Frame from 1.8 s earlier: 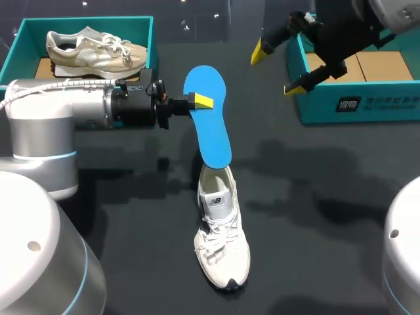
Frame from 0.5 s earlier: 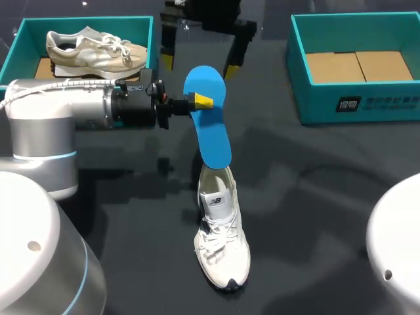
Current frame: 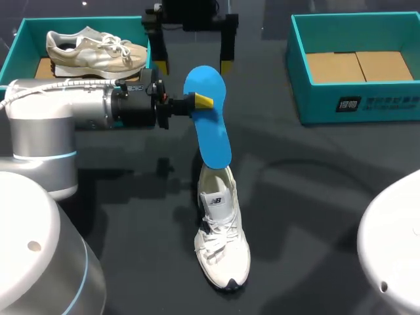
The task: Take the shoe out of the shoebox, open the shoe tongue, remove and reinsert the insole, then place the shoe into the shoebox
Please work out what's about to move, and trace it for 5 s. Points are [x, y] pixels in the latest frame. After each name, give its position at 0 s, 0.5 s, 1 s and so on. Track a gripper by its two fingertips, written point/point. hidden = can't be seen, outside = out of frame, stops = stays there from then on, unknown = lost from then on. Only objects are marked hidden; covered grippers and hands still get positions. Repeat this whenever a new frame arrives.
blue and black insole: [208, 116] [208, 116] [208, 116] [208, 116] [208, 116] [208, 116] [208, 116] [208, 112] [205, 99] [200, 74] [196, 59]
robot's left gripper: [213, 106]/[213, 104] [213, 106]/[213, 104] [213, 106]/[213, 104] [213, 106]/[213, 104] [213, 106]/[213, 104] [213, 106]/[213, 104] [213, 106]/[213, 104] [213, 106]/[213, 104] [210, 96]/[210, 95] [205, 78]/[205, 78] [200, 67]/[200, 68]
robot's right gripper: [168, 73]/[216, 73] [174, 70]/[223, 71] [203, 76]/[252, 83] [225, 87]/[269, 102] [236, 88]/[274, 109] [246, 86]/[273, 111] [253, 93]/[270, 121] [257, 96]/[266, 126] [257, 97]/[264, 128] stops

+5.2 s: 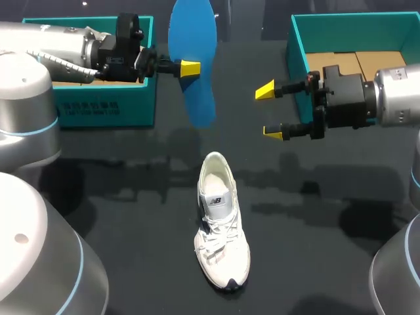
blue and black insole: [194, 55] [193, 56] [189, 66] [191, 82] [194, 94] [197, 100] [202, 102] [211, 102] [216, 102] [220, 101] [224, 101]
robot's left gripper: [200, 67]/[200, 68] [202, 69]/[202, 71] [196, 76]/[196, 78] [198, 86]/[198, 88] [199, 93]/[199, 95] [200, 95]/[200, 97] [206, 99]/[206, 100] [216, 98]/[216, 100] [225, 97]/[224, 99] [229, 97]/[228, 98] [230, 97]/[230, 98]
robot's right gripper: [255, 96]/[262, 128] [255, 96]/[262, 128] [255, 96]/[262, 128] [255, 96]/[262, 128] [255, 96]/[262, 128] [255, 96]/[262, 128] [244, 101]/[253, 131] [230, 100]/[241, 129] [224, 109]/[228, 120] [218, 107]/[221, 117] [217, 109]/[219, 116]

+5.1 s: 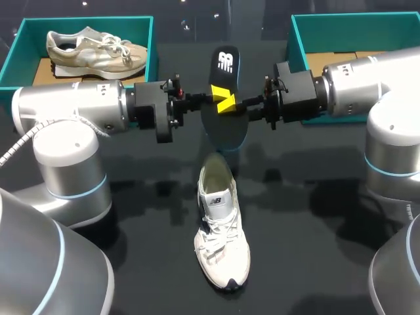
blue and black insole: [224, 101] [226, 102] [227, 104] [233, 105] [236, 105] [241, 103] [244, 101] [241, 101] [235, 103] [224, 105] [216, 109]
robot's left gripper: [230, 97]/[230, 99] [230, 98]/[230, 100] [224, 95]/[223, 108] [201, 94]/[192, 123] [197, 97]/[188, 129] [183, 92]/[170, 131] [178, 115]/[163, 154] [178, 127]/[165, 162] [179, 132]/[164, 164] [174, 147]/[161, 179] [177, 158]/[166, 190]
robot's right gripper: [217, 109]/[219, 116] [218, 111]/[218, 113] [220, 112]/[220, 113] [226, 113]/[226, 114] [227, 113]/[227, 115] [235, 112]/[235, 113] [238, 117]/[239, 118] [233, 120]/[234, 120] [230, 123]/[231, 123] [218, 124]/[219, 124] [208, 128]/[209, 128]

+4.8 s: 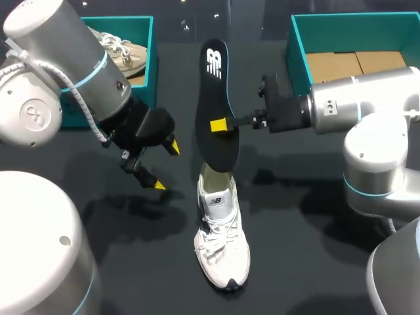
blue and black insole: [217, 108] [215, 111] [213, 115] [211, 119] [211, 120] [212, 123] [216, 121] [215, 121] [215, 126] [213, 130] [212, 131]
robot's left gripper: [175, 157]/[162, 188] [178, 159]/[167, 190] [185, 163]/[177, 194] [195, 166]/[187, 195] stops
robot's right gripper: [210, 127]/[211, 127] [208, 131]/[209, 131] [206, 135]/[206, 134] [203, 137]/[203, 137] [203, 138]/[203, 138] [204, 141]/[204, 140] [208, 139]/[208, 139] [208, 140]/[208, 139] [208, 144]/[208, 143] [206, 149]/[206, 148] [204, 149]/[204, 148]

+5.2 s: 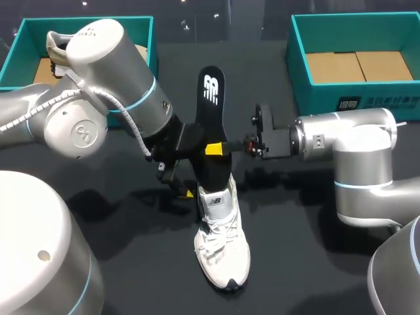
blue and black insole: [211, 131] [213, 140] [213, 147] [212, 156] [212, 163] [213, 168] [215, 166] [217, 164] [218, 164] [219, 163] [217, 168]
robot's right gripper: [204, 150]/[204, 150] [206, 157]/[206, 157] [206, 164]/[206, 164] [206, 172]/[206, 172] [206, 181]/[206, 180] [206, 186]/[206, 186] [207, 182]/[207, 182] [207, 176]/[208, 175] [209, 168]/[209, 166] [211, 162]/[211, 162] [211, 164]/[211, 164]

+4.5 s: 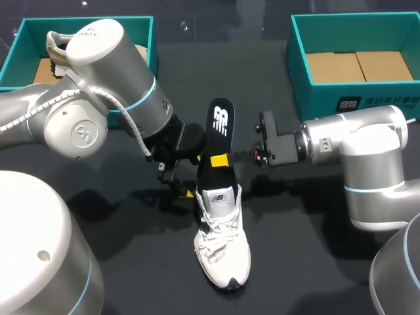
blue and black insole: [219, 163] [217, 168] [215, 173] [214, 177] [214, 181] [215, 182] [218, 180] [219, 183] [219, 188] [218, 194] [217, 200]
robot's right gripper: [211, 162]/[211, 162] [211, 164]/[211, 164] [209, 171]/[209, 171] [206, 179]/[206, 179] [205, 183]/[205, 183] [205, 185]/[205, 185] [206, 173]/[207, 172] [212, 163]/[212, 163] [212, 170]/[213, 170] [208, 183]/[208, 183] [206, 191]/[206, 192]

